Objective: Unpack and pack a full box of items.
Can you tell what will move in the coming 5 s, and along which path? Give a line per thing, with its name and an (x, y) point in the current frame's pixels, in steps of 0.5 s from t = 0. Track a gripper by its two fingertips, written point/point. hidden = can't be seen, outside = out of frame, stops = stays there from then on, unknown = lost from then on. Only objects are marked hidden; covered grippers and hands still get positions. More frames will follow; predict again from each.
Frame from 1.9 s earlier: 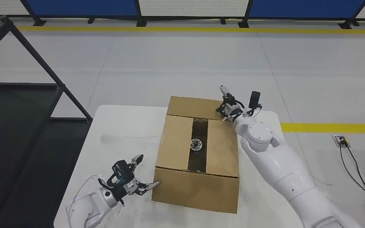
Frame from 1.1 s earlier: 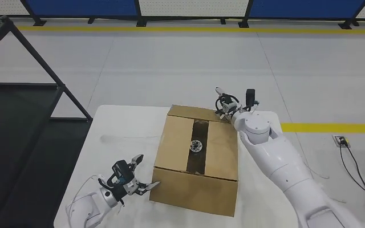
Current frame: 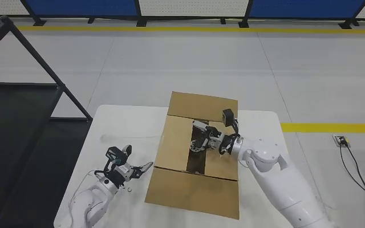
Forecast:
robot's left gripper: (128, 145)/(153, 164) (136, 146)/(160, 167) (139, 149)/(163, 171) (137, 149)/(161, 171) (112, 146)/(139, 164) (90, 146)/(119, 164) (94, 145)/(123, 164) (102, 143)/(130, 158) (100, 144)/(128, 156) (101, 143)/(129, 155) (91, 135)/(124, 153)
robot's right gripper: (194, 121)/(197, 142) (191, 120)/(198, 139) (186, 122)/(193, 141) (187, 119)/(188, 139) (178, 106)/(173, 128) (155, 108)/(159, 127) (143, 111)/(151, 128) (164, 110)/(156, 124) (184, 118)/(175, 132) (184, 120)/(182, 134) (197, 120)/(193, 132)

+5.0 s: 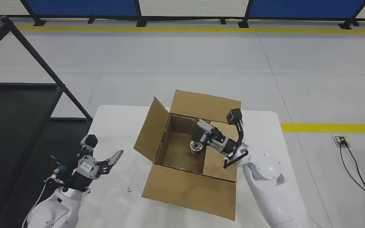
robot's left gripper: (90, 135)/(124, 153) (123, 131)/(156, 174) (182, 114)/(202, 140) (185, 120)/(204, 139) (194, 134)/(217, 146) (203, 142)/(223, 147) (210, 141)/(226, 144) (217, 139)/(230, 146) (238, 141)/(257, 154) (247, 141)/(268, 154) (226, 130)/(243, 141)
robot's right gripper: (199, 120)/(194, 133) (240, 129)/(224, 137) (275, 159)/(250, 162) (276, 159)/(251, 163) (269, 161)/(247, 164) (266, 170)/(245, 170) (269, 191)/(241, 183) (264, 196)/(236, 187) (264, 213)/(235, 191) (253, 192)/(236, 174) (276, 181)/(258, 169)

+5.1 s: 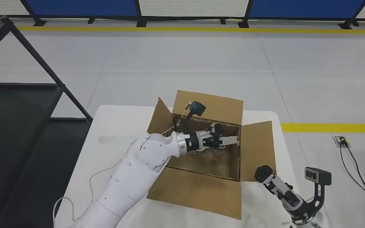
brown cardboard box: (201, 148) (202, 146) (202, 146) (201, 146) (199, 146) (194, 144) (189, 143) (185, 142) (184, 141) (180, 140) (180, 140)
purple and white spray can: (217, 148) (218, 144) (217, 144) (217, 145) (216, 145) (212, 144) (207, 143) (204, 142) (202, 141) (199, 140) (199, 140)
round silver metal part: (199, 146) (198, 145) (198, 145) (197, 145) (196, 145) (192, 143) (188, 142) (185, 141) (184, 141) (180, 139) (180, 139)
robot's left gripper: (222, 129)/(238, 140) (187, 128)/(200, 139) (174, 136)/(183, 149) (162, 141)/(170, 152) (155, 142)/(162, 149) (144, 140)/(147, 147) (139, 141)/(141, 145) (129, 140)/(130, 142) (127, 142)/(128, 142) (124, 143)/(124, 143) (120, 142)/(117, 143)
robot's right gripper: (276, 179)/(258, 168) (269, 156)/(259, 157) (262, 141)/(259, 149) (255, 136)/(255, 146) (246, 137)/(248, 148) (242, 136)/(245, 147) (232, 136)/(236, 147) (229, 133)/(234, 144) (225, 133)/(230, 144) (227, 128)/(230, 139) (210, 130)/(215, 135)

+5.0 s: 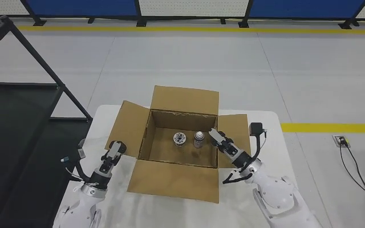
purple and white spray can: (199, 140) (199, 140) (199, 140) (199, 140) (199, 140) (199, 140) (199, 140) (195, 137) (190, 131) (188, 128) (196, 124)
robot's right gripper: (210, 130)/(215, 135) (211, 130)/(215, 135) (182, 133)/(209, 130) (179, 143)/(204, 127) (180, 146)/(204, 128) (188, 148)/(206, 125) (190, 146)/(205, 129) (190, 138)/(197, 130) (183, 130)/(190, 122) (186, 136)/(193, 127) (190, 124)/(198, 116)

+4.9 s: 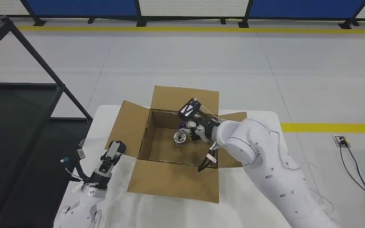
purple and white spray can: (186, 126) (232, 120) (265, 130) (278, 137) (277, 143) (277, 146) (278, 148) (276, 149) (275, 150) (275, 150) hidden
robot's right gripper: (184, 130)/(192, 121) (235, 121)/(246, 115) (276, 132)/(287, 132) (273, 134)/(284, 134) (275, 143)/(286, 143) (272, 145)/(283, 145) (274, 144)/(285, 145) (273, 146)/(284, 146) (270, 147)/(284, 147) (266, 132)/(301, 136) (234, 126)/(272, 118)

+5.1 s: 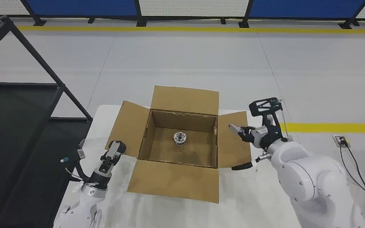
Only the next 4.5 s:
round silver metal part: (180, 139) (180, 139) (180, 139) (180, 139) (180, 139) (180, 139) (179, 137) (174, 129) (171, 130) (177, 141)
robot's right gripper: (228, 126)/(267, 118) (225, 128)/(262, 119) (182, 135)/(210, 116) (169, 142)/(196, 127) (166, 141)/(193, 130) (171, 140)/(187, 134) (172, 138)/(186, 133) (166, 132)/(178, 124) (166, 132)/(176, 121) (172, 145)/(183, 131)

